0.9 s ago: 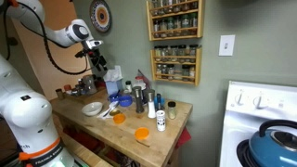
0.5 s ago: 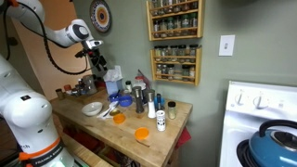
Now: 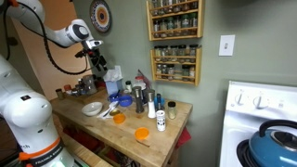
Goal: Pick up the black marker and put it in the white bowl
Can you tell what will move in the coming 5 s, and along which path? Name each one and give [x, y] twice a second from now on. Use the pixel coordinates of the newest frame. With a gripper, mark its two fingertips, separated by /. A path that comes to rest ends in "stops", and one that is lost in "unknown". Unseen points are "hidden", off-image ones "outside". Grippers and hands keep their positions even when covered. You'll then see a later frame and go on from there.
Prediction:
black marker: [116, 95] [116, 95] [116, 95] [116, 95] [116, 95] [116, 95] [116, 95] [116, 95] [116, 94] [112, 91] [109, 88]
gripper: [106, 70]/[101, 71] [107, 70]/[101, 71] [109, 78]/[104, 79] [109, 86]/[104, 86] [111, 87]/[104, 87] [115, 92]/[107, 93] [116, 94]/[108, 94] [119, 94]/[114, 94] [121, 97]/[116, 97] [118, 97]/[116, 97] [112, 90]/[110, 90]

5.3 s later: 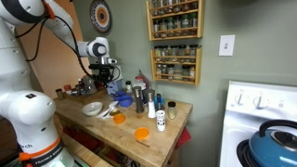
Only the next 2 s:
black marker: [106, 86] [96, 94] [92, 98] [93, 102] [94, 105]
gripper: [107, 88]/[106, 88] [95, 96]/[93, 96] [91, 100]/[90, 99] [89, 104]/[88, 103] [94, 105]/[93, 105]

